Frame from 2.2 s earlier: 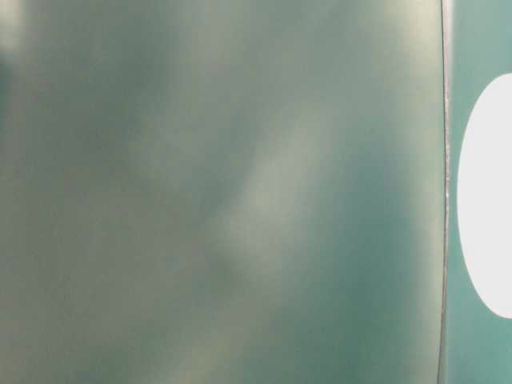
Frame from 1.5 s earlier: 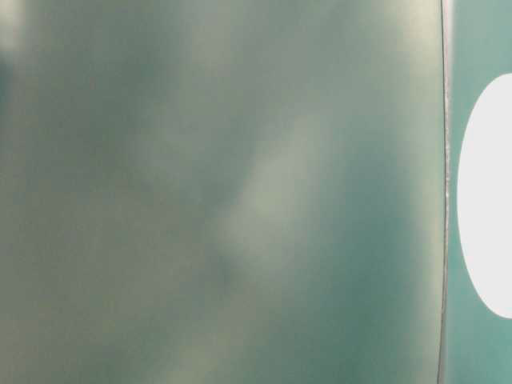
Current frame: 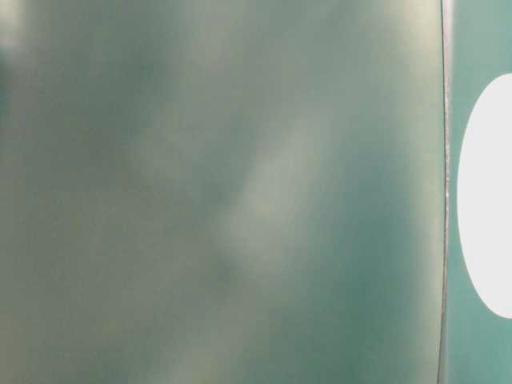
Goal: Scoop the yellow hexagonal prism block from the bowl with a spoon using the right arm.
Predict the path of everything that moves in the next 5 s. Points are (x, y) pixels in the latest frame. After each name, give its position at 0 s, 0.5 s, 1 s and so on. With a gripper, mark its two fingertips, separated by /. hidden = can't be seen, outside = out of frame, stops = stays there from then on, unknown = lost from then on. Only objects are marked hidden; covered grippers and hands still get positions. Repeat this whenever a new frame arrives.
red plastic spoon: hidden hidden hidden hidden hidden hidden (395, 36) (392, 47) (403, 62) (426, 87) (458, 99)
robot's right gripper: outside outside outside outside outside outside outside outside (335, 8)/(339, 24) (373, 38)/(372, 53) (393, 58)/(393, 64)

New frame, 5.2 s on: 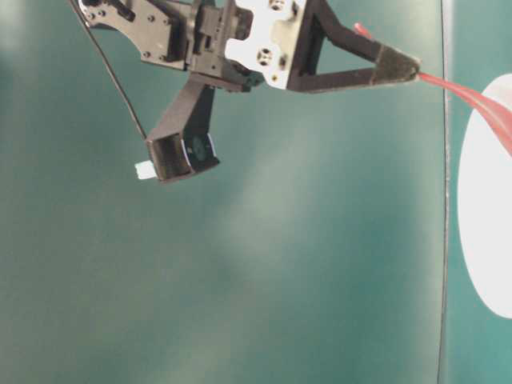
red plastic spoon: (473, 98) (505, 94) (507, 133) (509, 173) (509, 191) (507, 166) (493, 161) (463, 146) (463, 145) (463, 143) (426, 146)
yellow hexagonal block: hidden hidden hidden hidden hidden hidden (510, 232) (479, 214) (478, 211) (476, 209) (436, 215)
robot's right gripper: (408, 60)/(407, 64) (442, 62)/(437, 65) (457, 87)/(450, 88) (454, 146)/(447, 141) (459, 174)/(451, 167) (455, 144)/(446, 139) (446, 134)/(438, 130) (419, 109)/(414, 108) (419, 105)/(413, 104) (421, 103)/(415, 102) (405, 107)/(401, 105)

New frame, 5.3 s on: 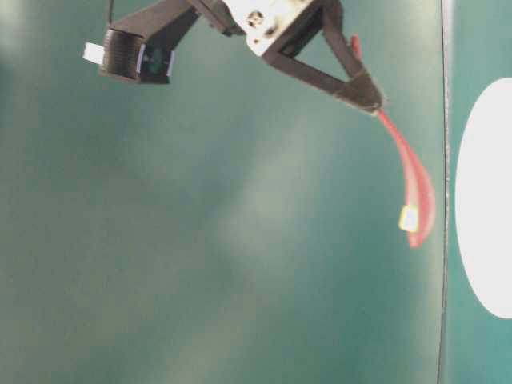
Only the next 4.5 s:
red plastic spoon: (403, 148) (383, 145) (374, 147) (374, 147) (369, 146) (364, 145) (359, 143) (354, 140) stops
yellow hexagonal block: (410, 218) (389, 215) (379, 218) (379, 218) (374, 217) (368, 216) (363, 214) (358, 212) stops
robot's right gripper: (366, 109)/(366, 108) (340, 102)/(343, 103) (331, 105)/(335, 105) (330, 105)/(335, 105) (331, 104)/(336, 105) (317, 101)/(323, 102) (309, 97)/(316, 98) stops

